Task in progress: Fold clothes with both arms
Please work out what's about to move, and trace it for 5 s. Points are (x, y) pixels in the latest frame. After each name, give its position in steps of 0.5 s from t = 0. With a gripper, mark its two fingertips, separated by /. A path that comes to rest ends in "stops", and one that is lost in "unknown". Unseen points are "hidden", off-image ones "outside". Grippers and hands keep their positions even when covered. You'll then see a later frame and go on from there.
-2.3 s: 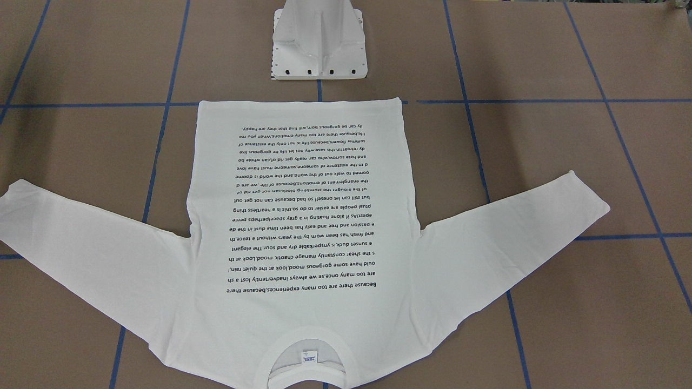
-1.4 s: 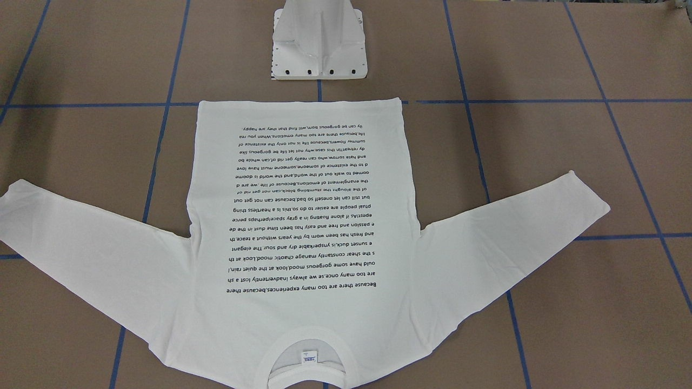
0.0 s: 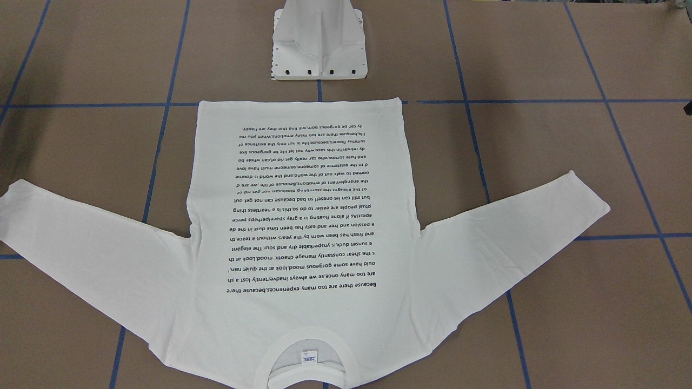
white long-sleeved shirt: (301, 251) (301, 251) (301, 251) (301, 251) (301, 251) (301, 251) (301, 251) (303, 251) (310, 252) (318, 253) (328, 252)
robot's right gripper: outside outside outside outside outside outside outside (3, 213)/(3, 213) (65, 209)/(65, 209) (212, 232)/(212, 231) (349, 233)/(348, 233)

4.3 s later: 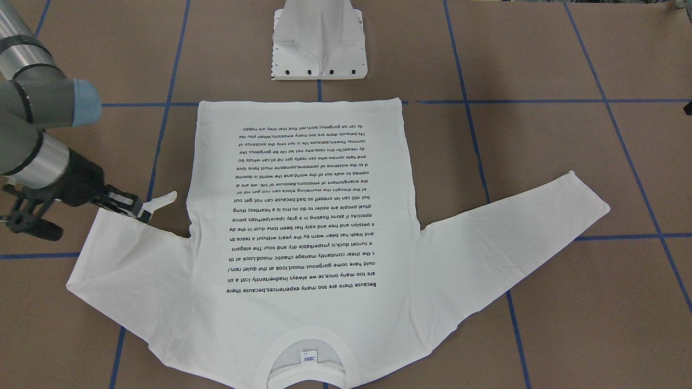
white long-sleeved shirt: (314, 253) (324, 252) (331, 252) stops
robot's left gripper: outside/(687, 113) outside/(687, 114) outside/(687, 114) outside/(686, 114) outside/(685, 113) outside/(684, 113) outside/(678, 118) (681, 153)/(648, 147) (632, 178)/(605, 173) (625, 198)/(598, 195) (613, 202)/(589, 200)
robot's right gripper: (149, 219)/(149, 219) (304, 238)/(303, 238) (383, 222)/(382, 222) (395, 214)/(394, 214) (403, 210)/(402, 210) (409, 209)/(406, 209) (430, 205)/(399, 203) (421, 207)/(382, 205) (371, 216)/(335, 211) (364, 216)/(328, 212) (361, 217)/(325, 213)

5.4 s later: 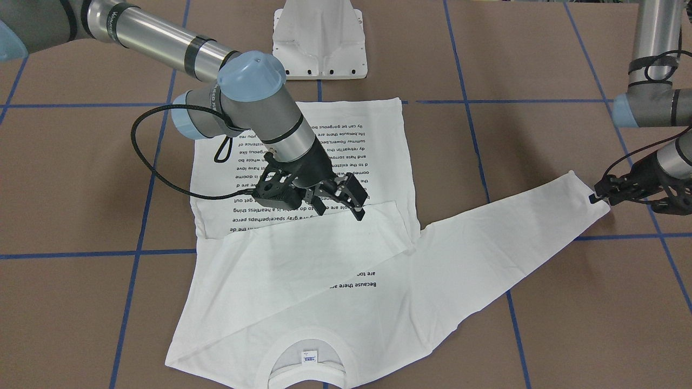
white long-sleeved shirt: (332, 252) (332, 252) (330, 252) (328, 252) (322, 252) (309, 252) (305, 251) stops
robot's left gripper: (610, 203)/(590, 201) (608, 203)/(593, 202) (599, 203)/(599, 203) (581, 200)/(580, 200) (465, 194)/(465, 194) (311, 190)/(310, 190) (225, 203)/(225, 203) (215, 201)/(215, 201) (212, 204)/(198, 205) (259, 193)/(236, 192) (338, 160)/(317, 158)
robot's right gripper: (360, 218)/(325, 213) (360, 217)/(325, 213) (359, 214)/(323, 211) (334, 208)/(300, 204) (235, 217)/(203, 214) (136, 215)/(104, 214) (107, 211)/(75, 211) (102, 210)/(71, 210) (102, 211)/(71, 210) (129, 186)/(101, 182) (189, 143)/(164, 135)

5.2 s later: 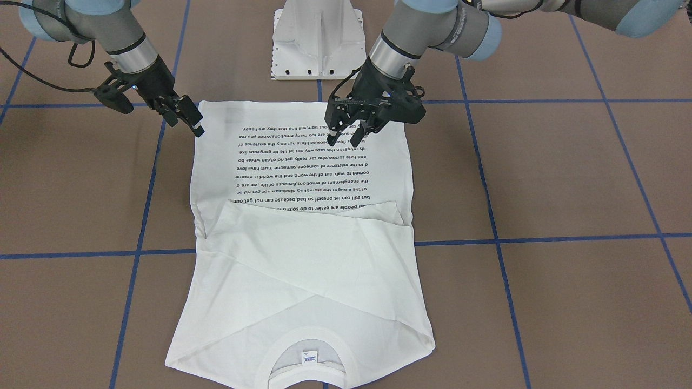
robot's left gripper: (352, 146)/(331, 145) (376, 123)/(356, 123) (379, 112)/(360, 114) (380, 106)/(361, 109) (381, 106)/(362, 108) (391, 106)/(372, 109) (400, 95)/(383, 100) (404, 91)/(388, 97) (405, 94)/(389, 100) (404, 99)/(393, 103) (398, 101)/(398, 101)
robot's right gripper: (201, 135)/(177, 125) (217, 118)/(195, 105) (218, 110)/(197, 97) (217, 111)/(197, 97) (215, 110)/(200, 100) (210, 105)/(209, 104) (212, 98)/(211, 97) stops

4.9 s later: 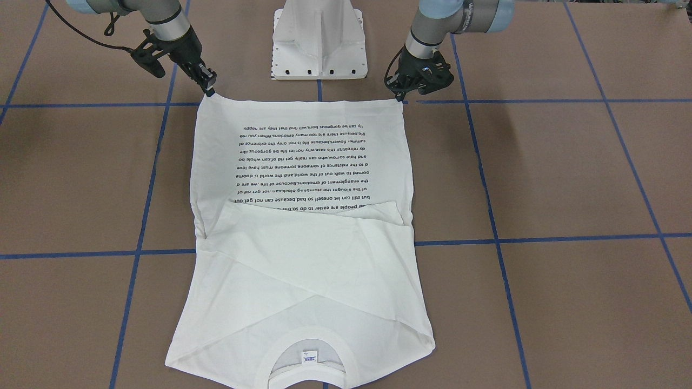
white long-sleeved shirt: (302, 251) (302, 249) (304, 232) (309, 203) (309, 212) (309, 227) (310, 235) (311, 242) (311, 249) stops
robot's left gripper: (398, 101)/(398, 101) (394, 94)/(394, 94) (392, 65)/(392, 65) (391, 38)/(391, 38) (393, 49)/(393, 49) (396, 119)/(396, 119) (425, 214)/(425, 214) (430, 260)/(430, 260) (431, 274)/(431, 274) (435, 275)/(435, 275) (442, 270)/(440, 271)
robot's right gripper: (212, 95)/(211, 95) (212, 92)/(211, 92) (210, 71)/(209, 71) (215, 48)/(215, 47) (195, 69)/(195, 69) (198, 128)/(197, 128) (180, 202)/(178, 201) (187, 268)/(186, 268) (196, 288)/(195, 287) (197, 295)/(196, 294) (199, 296)/(198, 296)

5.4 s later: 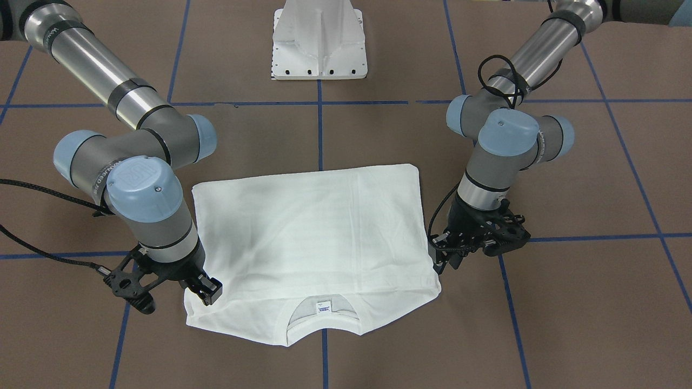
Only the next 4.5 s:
white long-sleeved shirt: (313, 252) (313, 252) (313, 252) (313, 252) (313, 252) (313, 252) (303, 231) (289, 196) (275, 161) (269, 145)
robot's left gripper: (452, 268)/(437, 272) (453, 266)/(438, 270) (453, 265)/(437, 270) (452, 265)/(437, 269) (451, 264)/(436, 269) (451, 263)/(435, 268) (446, 258)/(430, 262) (434, 205)/(419, 208) (396, 147)/(379, 151) (383, 130)/(367, 136)
robot's right gripper: (208, 299)/(190, 286) (211, 240)/(190, 224) (209, 207)/(193, 189) (214, 203)/(199, 185) (214, 201)/(200, 185) (208, 191)/(207, 189) (214, 148)/(214, 148) (229, 83)/(228, 83) (233, 47)/(233, 47) (236, 36)/(236, 36)

